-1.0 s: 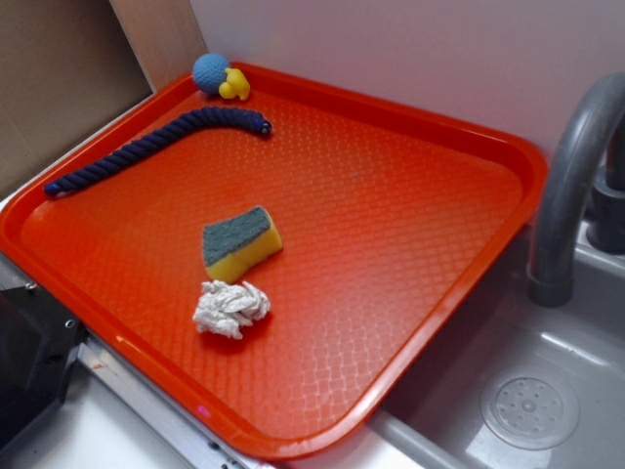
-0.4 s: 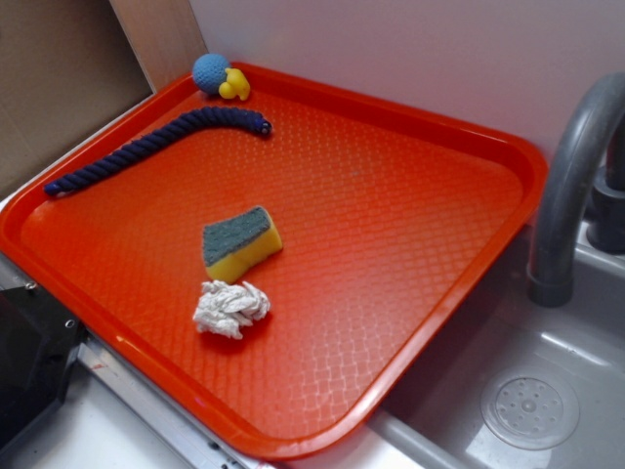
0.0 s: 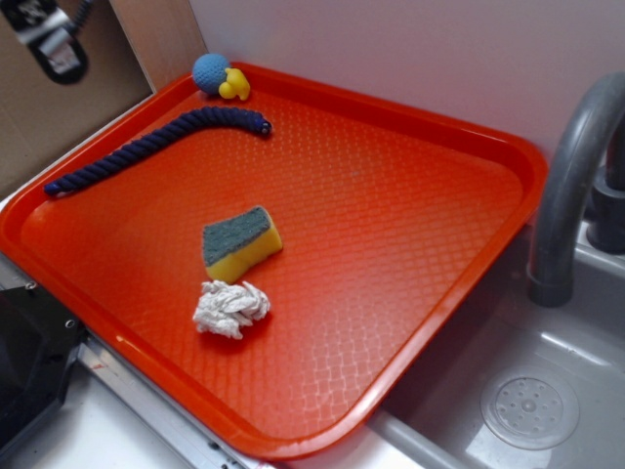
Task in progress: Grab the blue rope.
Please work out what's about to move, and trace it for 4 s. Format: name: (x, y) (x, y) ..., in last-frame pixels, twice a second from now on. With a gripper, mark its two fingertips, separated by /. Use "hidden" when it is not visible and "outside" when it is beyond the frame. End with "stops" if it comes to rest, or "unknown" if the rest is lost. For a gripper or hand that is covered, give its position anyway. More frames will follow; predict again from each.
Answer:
dark blue rope: (159, 139) (159, 139) (159, 139) (159, 139) (159, 139) (159, 138) (160, 138) (155, 126) (133, 92)
robot's right gripper: (91, 50)/(114, 74) (166, 87)/(185, 116) (190, 99)/(211, 127) (200, 116)/(220, 144) (203, 124)/(217, 148) (205, 128)/(216, 147) (208, 129)/(215, 145) (212, 129)/(219, 145) (170, 67)/(188, 76)

